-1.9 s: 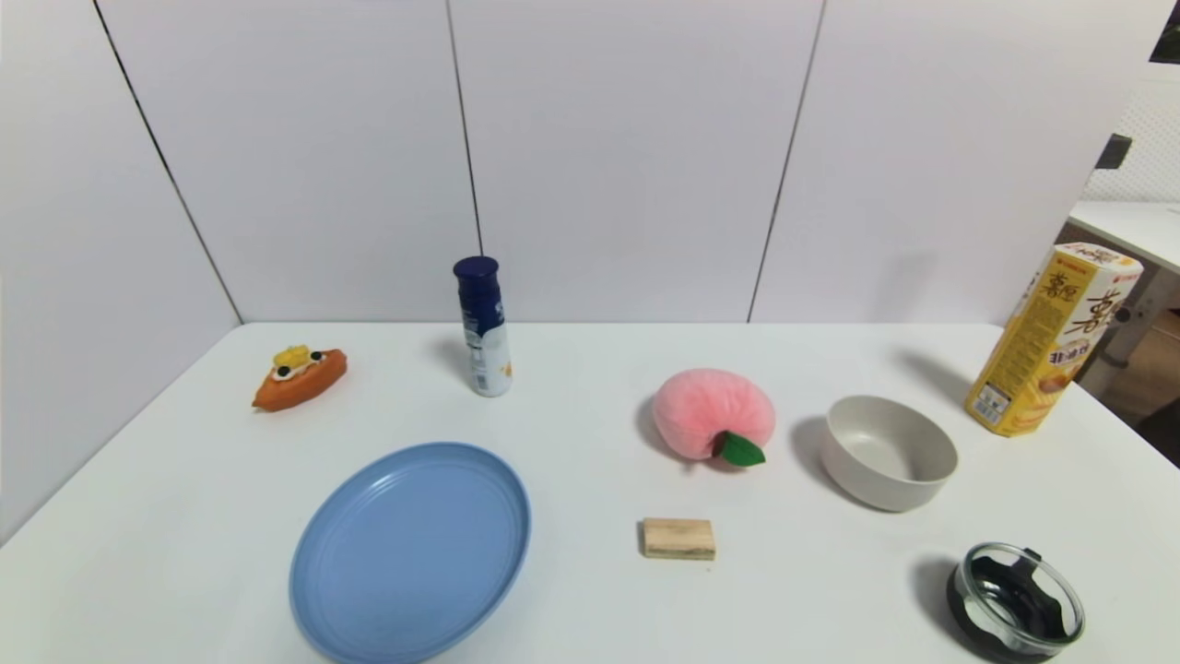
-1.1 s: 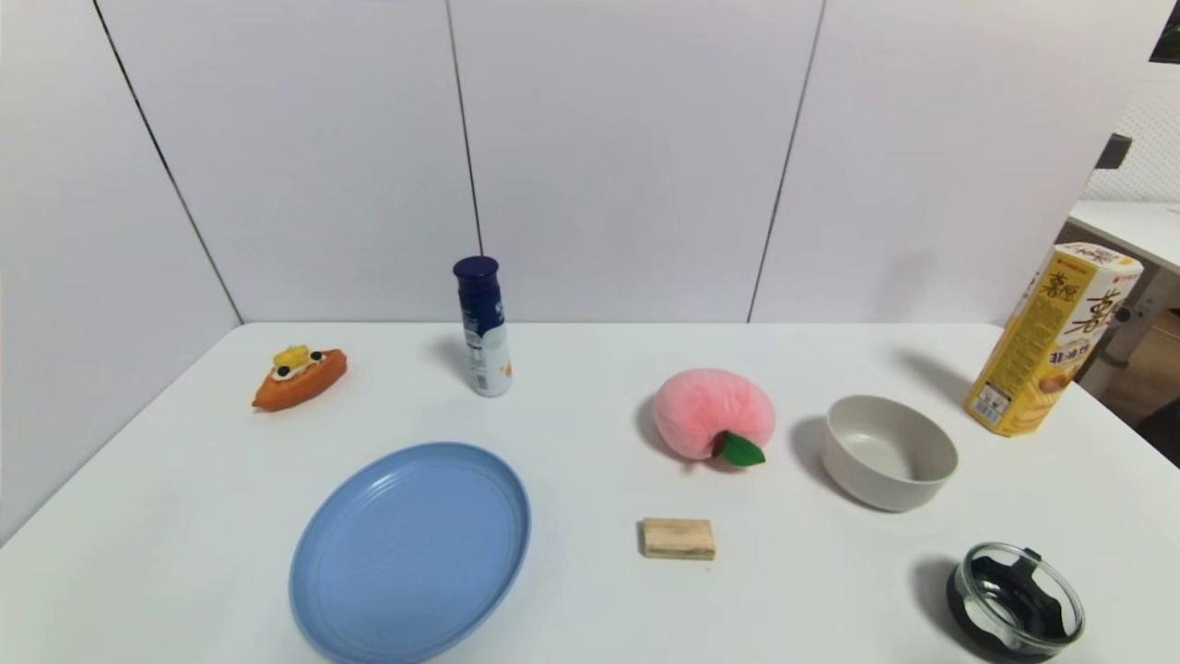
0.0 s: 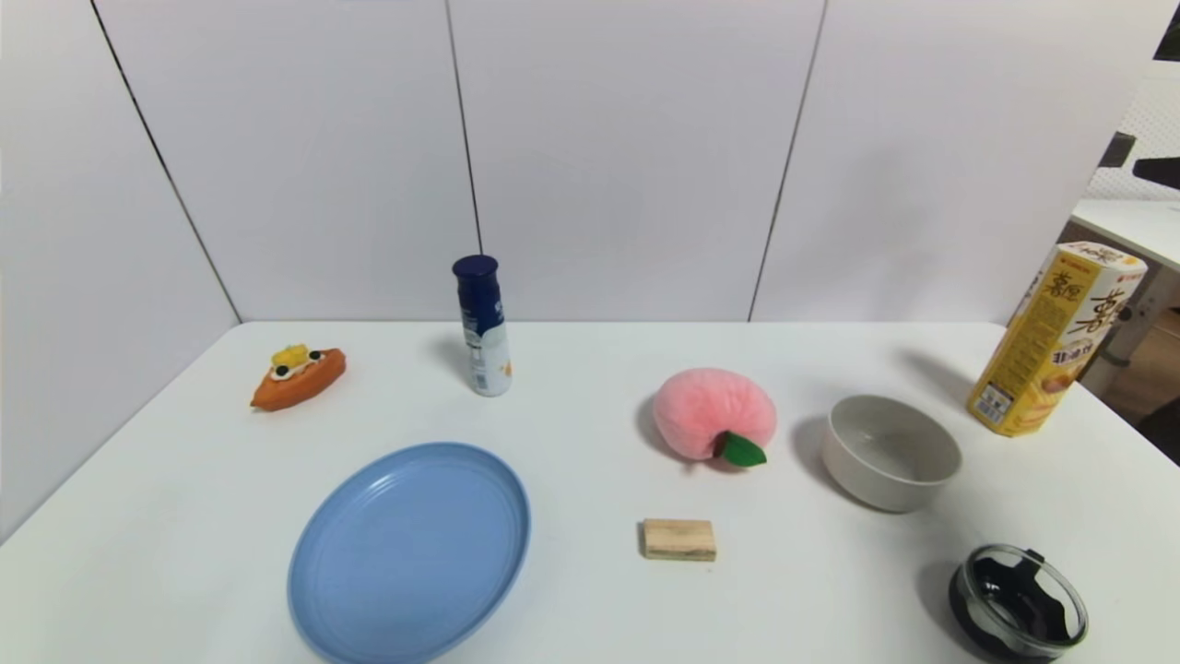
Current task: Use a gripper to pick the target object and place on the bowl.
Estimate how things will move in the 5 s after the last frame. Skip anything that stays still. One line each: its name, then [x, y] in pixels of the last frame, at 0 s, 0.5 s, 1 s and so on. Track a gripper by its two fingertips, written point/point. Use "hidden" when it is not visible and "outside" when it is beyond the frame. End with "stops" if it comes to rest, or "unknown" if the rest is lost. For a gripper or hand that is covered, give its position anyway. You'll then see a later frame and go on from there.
black gripper: [1132, 170]/[1178, 166] [1089, 204]/[1145, 201] [1058, 231]/[1118, 228] [1046, 250]/[1106, 247] [1019, 272]/[1096, 270] [995, 294]/[1079, 292] [982, 306]/[1067, 303] [980, 306]/[1066, 304] [993, 302]/[1066, 301] [1006, 298]/[1066, 297] [1017, 291]/[1070, 291]

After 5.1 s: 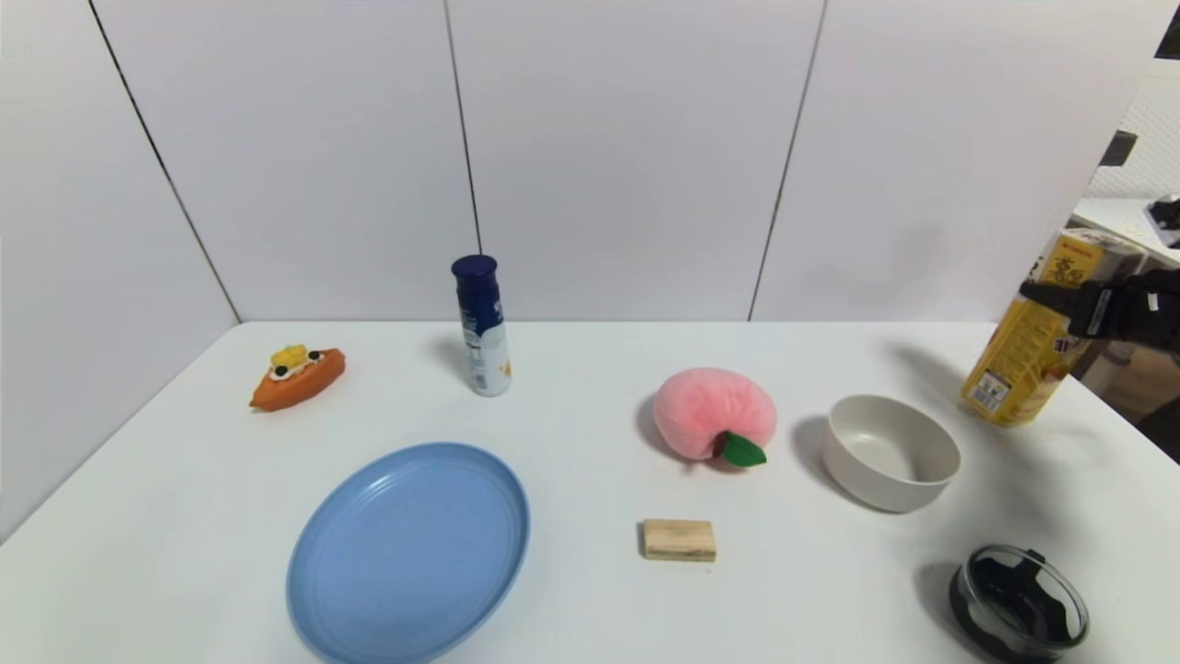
yellow snack box: [1053, 326] [1067, 275] [1030, 296] [1020, 331] [1010, 321] [994, 340] [973, 352] [958, 367] [947, 380] stops
black gripper: [1020, 288]/[1073, 288] [1037, 232]/[1099, 234] [988, 247]/[1075, 250] [972, 287]/[1073, 285] [964, 278]/[1058, 278] [948, 298]/[1040, 296] [929, 314]/[1018, 312] [919, 314]/[1017, 305] [974, 278]/[1072, 266] [1115, 224]/[1178, 217] [1163, 546]/[1178, 526]

